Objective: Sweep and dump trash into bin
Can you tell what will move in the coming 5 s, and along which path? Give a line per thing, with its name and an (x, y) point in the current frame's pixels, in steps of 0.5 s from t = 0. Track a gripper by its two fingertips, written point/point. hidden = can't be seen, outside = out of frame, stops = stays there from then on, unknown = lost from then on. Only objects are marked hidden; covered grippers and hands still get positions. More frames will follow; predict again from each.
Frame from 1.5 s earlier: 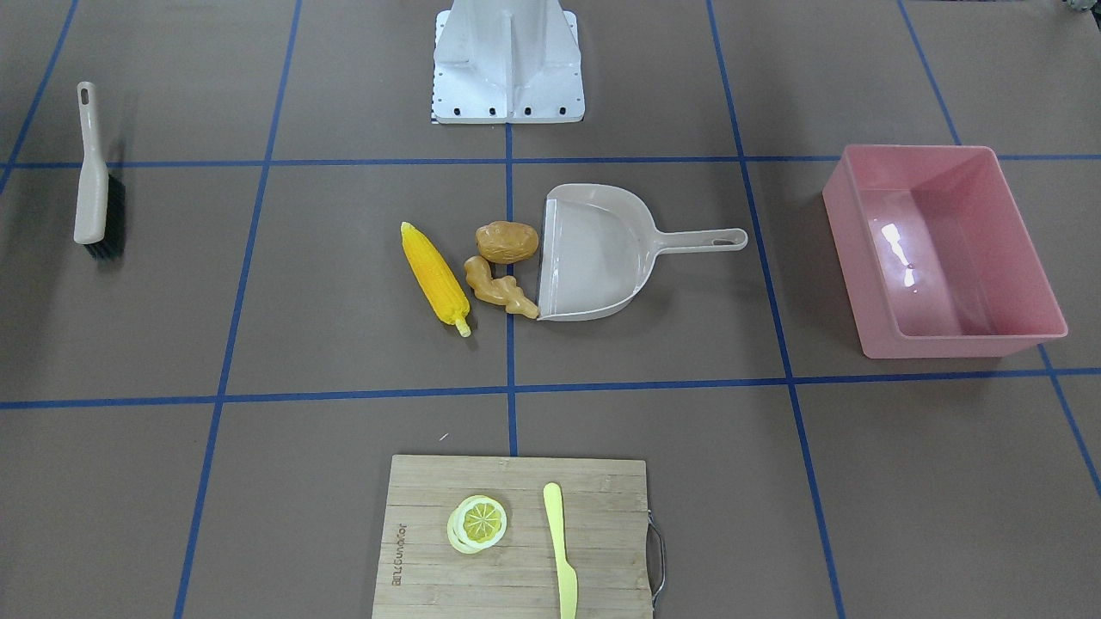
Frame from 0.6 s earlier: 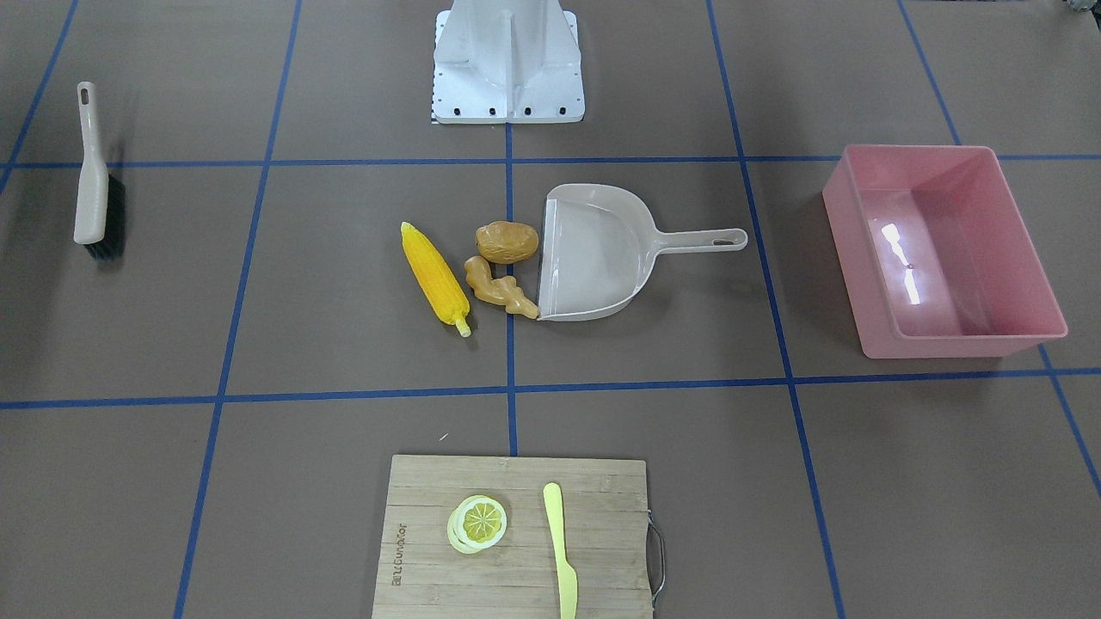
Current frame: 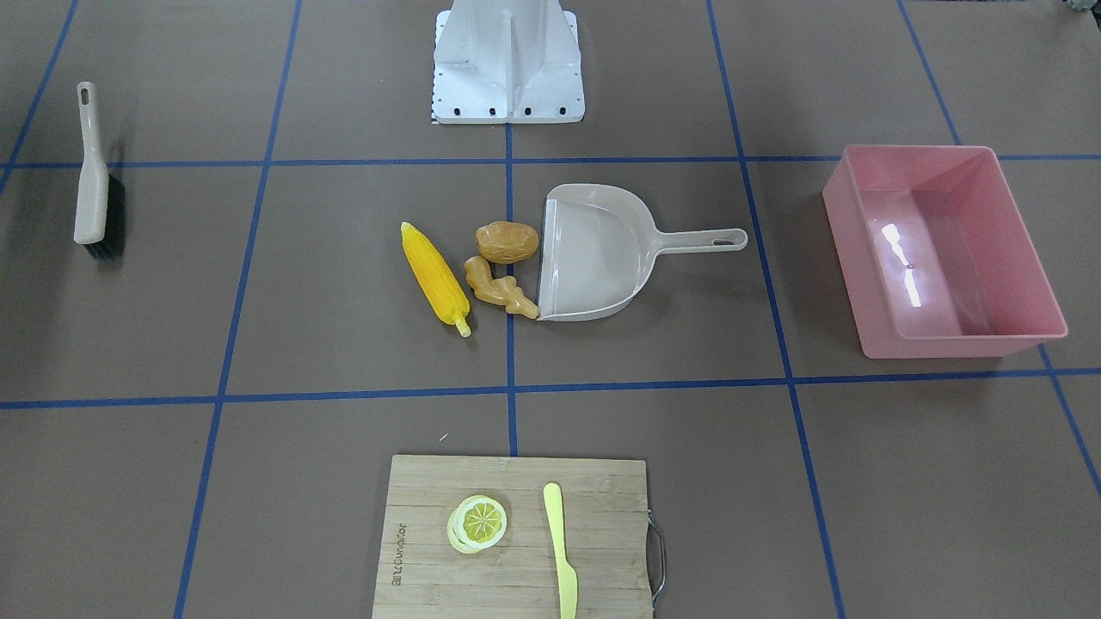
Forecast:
robot's left gripper: outside outside/(1060, 168) (1010, 243)/(944, 200) (871, 287)/(823, 233) (802, 279)/(772, 222) (728, 255)/(714, 200) (720, 253)/(708, 198) (725, 260)/(712, 206) (726, 280)/(715, 226) (723, 283)/(712, 230) (711, 277)/(703, 225)
robot's right gripper: outside outside outside outside (53, 160)/outside (94, 151)/(28, 162) (127, 142)/(66, 151) (114, 135)/(53, 143) (108, 128)/(49, 137) (118, 135)/(58, 141) (125, 144)/(65, 150)

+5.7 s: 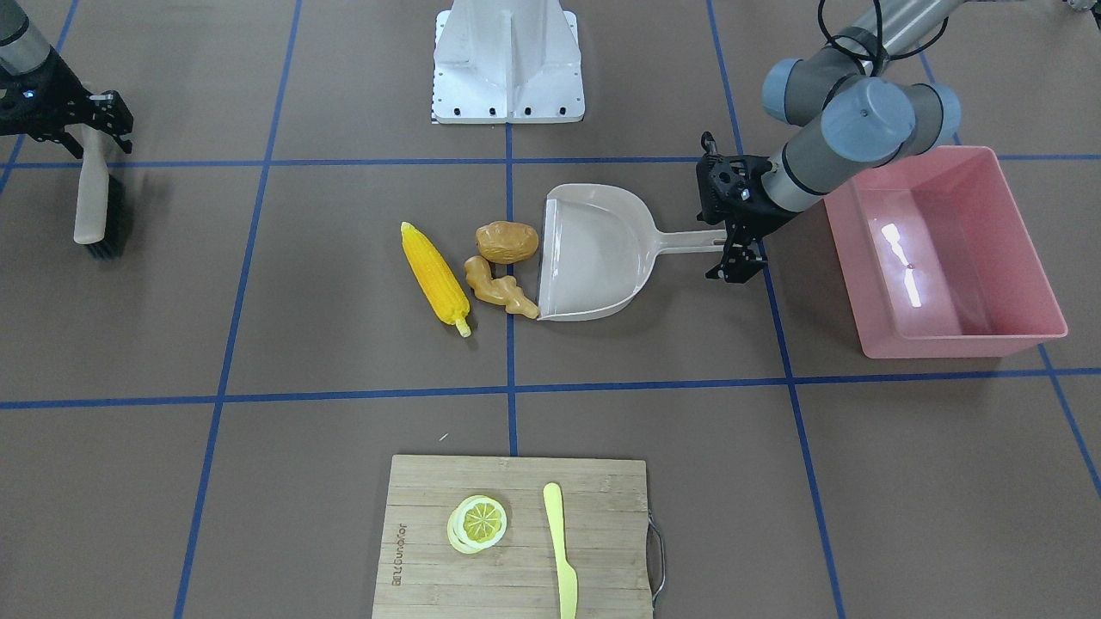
white brush with black bristles: (96, 189) (104, 186) (105, 187) (97, 197) (88, 206) (102, 251) (174, 299) (284, 319) (320, 292) (343, 255) (369, 241)
robot's left gripper: (709, 275)/(701, 222) (710, 273)/(702, 220) (710, 272)/(702, 219) (708, 272)/(701, 219) (707, 269)/(700, 216) (708, 269)/(700, 216) (705, 265)/(698, 211) (711, 251)/(704, 198) (710, 252)/(704, 199) (698, 257)/(692, 205) (694, 259)/(688, 206)
robot's right gripper: (133, 148)/(79, 154) (121, 152)/(101, 154) (129, 140)/(113, 142) (116, 139)/(99, 141) (107, 163)/(89, 166) (118, 202)/(98, 206) (178, 260)/(157, 264) (297, 265)/(279, 269) (353, 236)/(336, 238) (358, 192)/(342, 193) (377, 195)/(362, 196)

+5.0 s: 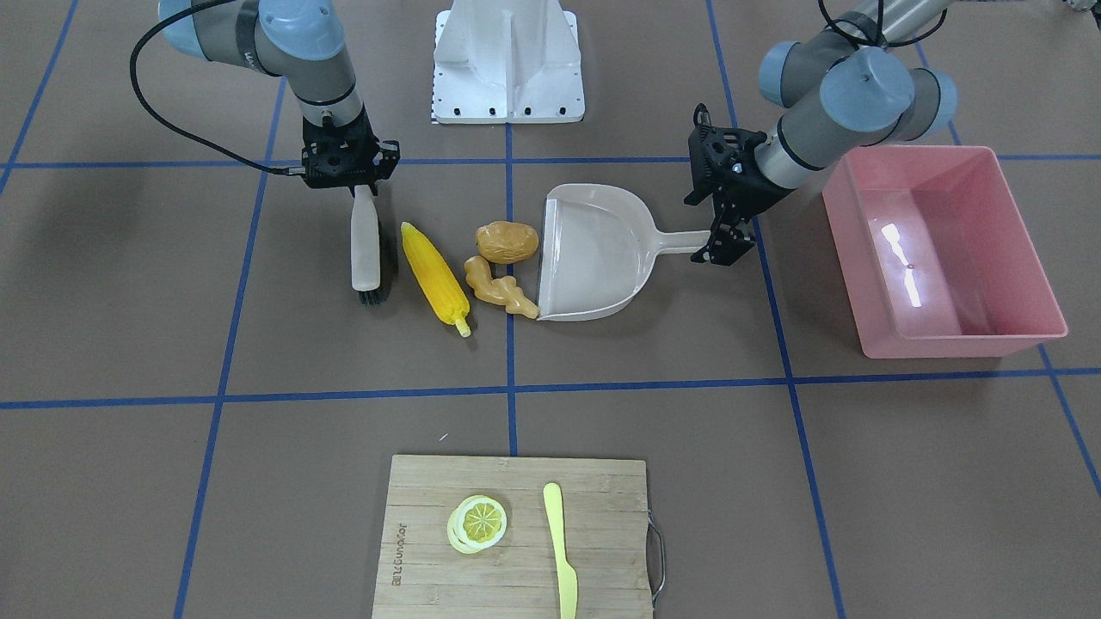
white brush with black bristles: (366, 241) (393, 246) (420, 252) (447, 256) (476, 255) (509, 251) (543, 247) (554, 243) (529, 241) (512, 241) (534, 251)
yellow corn cob: (435, 277) (448, 276) (461, 274) (478, 273) (504, 272) (534, 271) (564, 270) (582, 270) stops
brown potato: (507, 241) (509, 239) (511, 237) (518, 234) (542, 228) (564, 220) (585, 213) (598, 208) stops
tan ginger root: (499, 289) (506, 288) (513, 286) (524, 285) (549, 281) (570, 276) (591, 271) (604, 268) stops
robot's left gripper: (694, 259)/(688, 206) (695, 259)/(689, 207) (695, 260)/(689, 208) (694, 267)/(687, 215) (696, 276)/(688, 224) (704, 280)/(694, 229) (708, 276)/(699, 226) (715, 273)/(705, 223) (710, 267)/(702, 219) stops
robot's right gripper: (375, 193)/(359, 194) (406, 214)/(390, 215) (432, 217)/(416, 218) (462, 208)/(446, 209) (489, 208)/(473, 209) (531, 210)/(516, 210) (570, 200)/(554, 201) (590, 193)/(574, 195) (564, 198)/(548, 199) (525, 190)/(509, 192) (541, 202)/(525, 203)

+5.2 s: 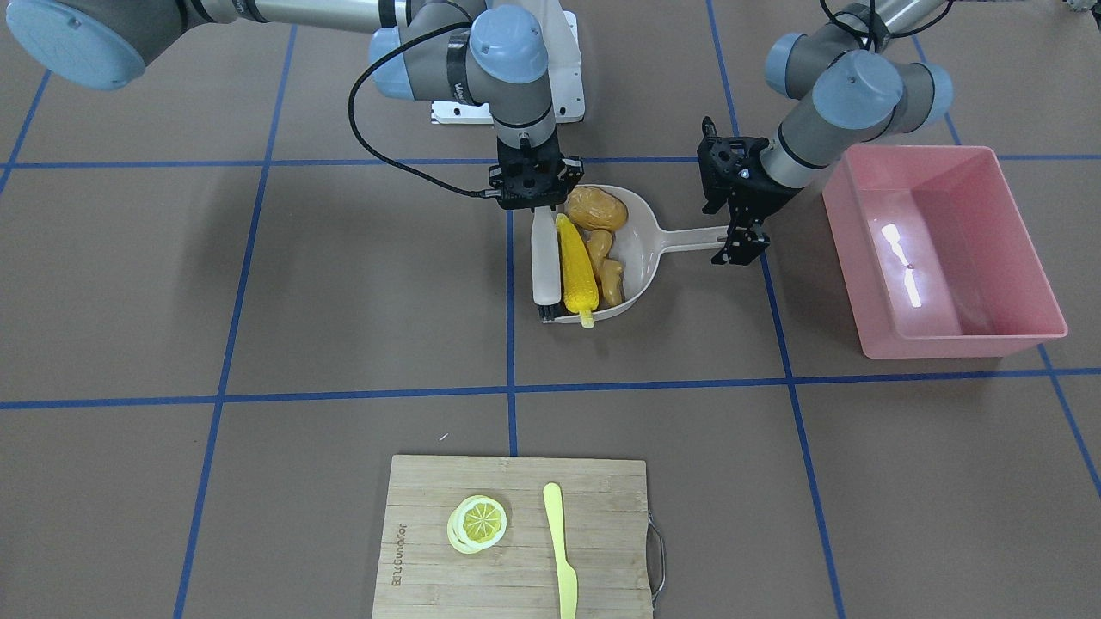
white brush with black bristles: (545, 256) (569, 254) (591, 253) (581, 257) (571, 259) (555, 257) (539, 255) (491, 255) (427, 256) (371, 257) (329, 254)
light grey dustpan: (611, 251) (628, 253) (643, 254) stops
yellow corn cob: (576, 268) (603, 270) (627, 272) (617, 273) (609, 273) stops
brown potato: (597, 208) (612, 210) stops
tan ginger root: (604, 268) (622, 268) (638, 268) stops
robot's right gripper: (553, 208)/(537, 210) (587, 204)/(571, 206) (603, 205)/(587, 207) (592, 210)/(576, 212) (581, 214)/(565, 216) (576, 216)/(561, 218) (559, 213)/(543, 216) (495, 205)/(478, 207) (430, 214)/(412, 214) (388, 209)/(369, 210) (349, 207)/(330, 208)

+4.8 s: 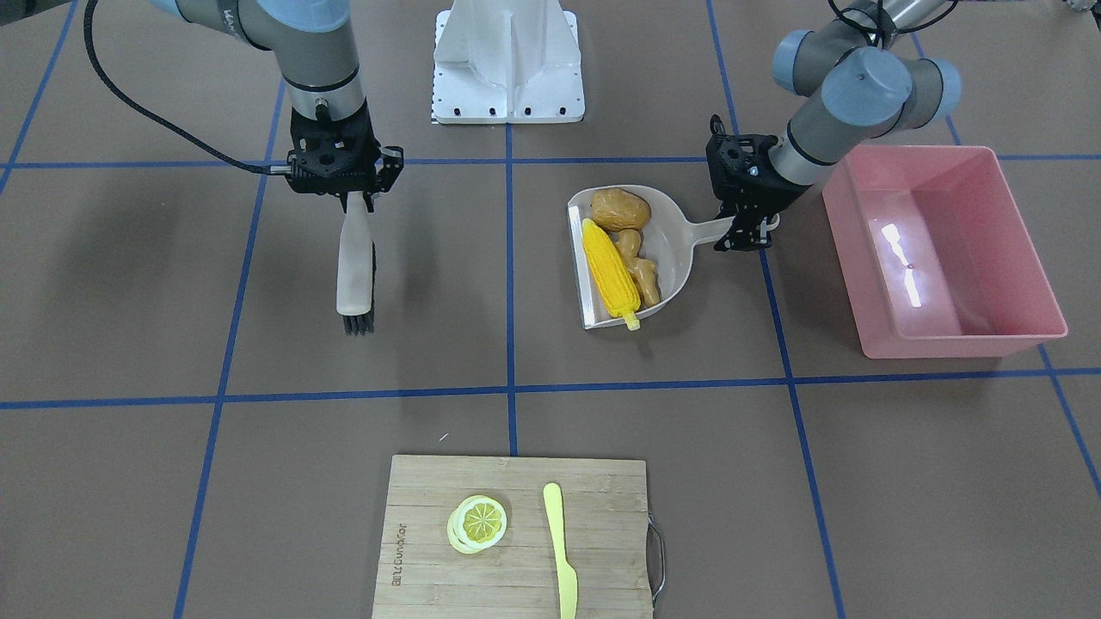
white brush with black bristles: (356, 258) (280, 245) (204, 233) (139, 245) (78, 261) (53, 276) (52, 288) (62, 279) (73, 269) (88, 253) (105, 235)
light grey dustpan: (642, 253) (638, 250) (634, 248) (649, 237) (669, 224) (761, 201) (903, 172) (935, 150) (960, 128) (983, 128) (1006, 137)
yellow corn cob: (609, 272) (605, 269) (602, 267) (619, 256) (642, 243) (745, 221) (903, 193) (935, 172) (957, 152) (978, 156) (998, 170)
brown potato: (619, 210) (616, 207) (612, 205) (622, 193) (636, 178) (720, 157) (853, 131) (885, 112) (910, 94) (932, 96) (952, 106)
tan ginger root: (636, 267) (633, 264) (629, 261) (645, 250) (666, 236) (761, 210) (908, 176) (939, 154) (962, 133) (986, 136) (1010, 147)
robot's left gripper: (717, 248)/(714, 229) (716, 247)/(712, 229) (710, 244)/(707, 226) (697, 239)/(692, 221) (718, 221)/(711, 203) (837, 188)/(824, 171) (963, 135)/(945, 120) (1008, 97)/(990, 84) (1022, 71)/(1004, 57) (1050, 79)/(1031, 66) (1078, 83)/(1058, 70)
robot's right gripper: (370, 210)/(351, 211) (298, 198)/(278, 199) (224, 184)/(202, 185) (113, 189)/(89, 190) (87, 212)/(65, 214) (77, 240)/(58, 242) (81, 245)/(62, 246) (91, 241)/(73, 243) (108, 227)/(91, 228) (125, 199)/(108, 200) (141, 183)/(126, 184)

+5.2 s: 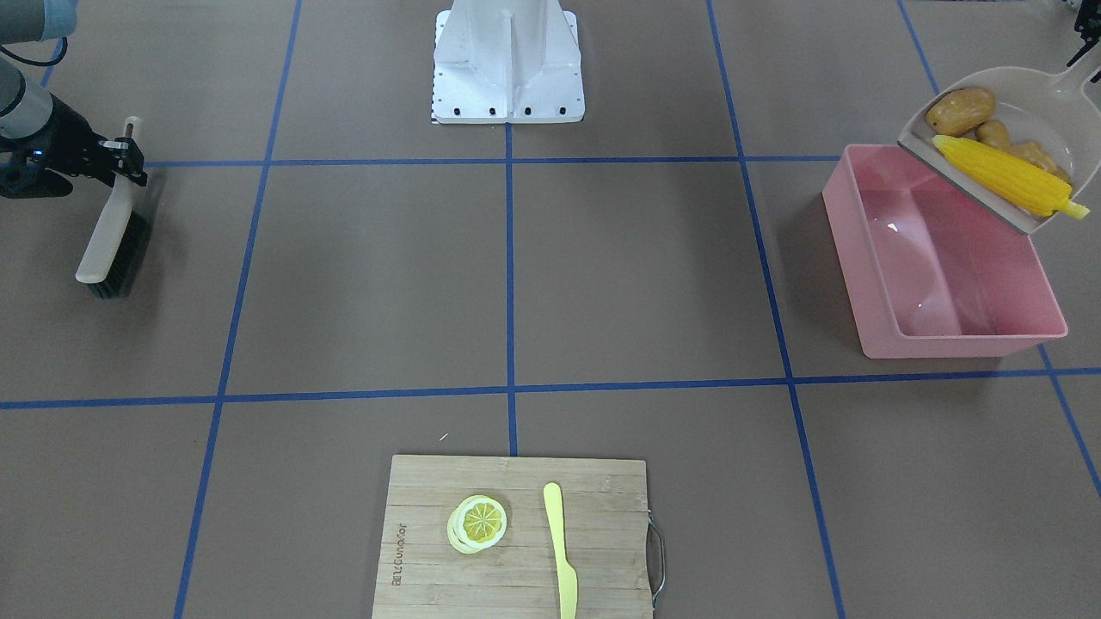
light grey dustpan: (1017, 141) (1029, 150) (1037, 154) (1042, 157) (1039, 159) (1027, 160) (970, 165) (914, 170) (831, 187) (726, 213) (630, 237)
yellow corn cob: (1008, 177) (894, 255) (880, 263) stops
brown potato: (962, 110) (966, 130) (973, 136) (973, 147) (949, 180) (932, 205) hidden hidden hidden hidden (932, 205)
tan ginger root: (1022, 153) (930, 247) (921, 266) (923, 276) stops
robot's left gripper: (1092, 79)/(1072, 66) outside outside outside outside outside outside/(1099, 106) (992, 164)/(982, 146) (868, 188)/(863, 169) (771, 221)/(769, 202) (708, 252)/(708, 233)
robot's right gripper: (144, 182)/(124, 183) (159, 178)/(104, 181) (137, 193)/(79, 195) (86, 215)/(27, 215) outside outside outside outside outside outside outside

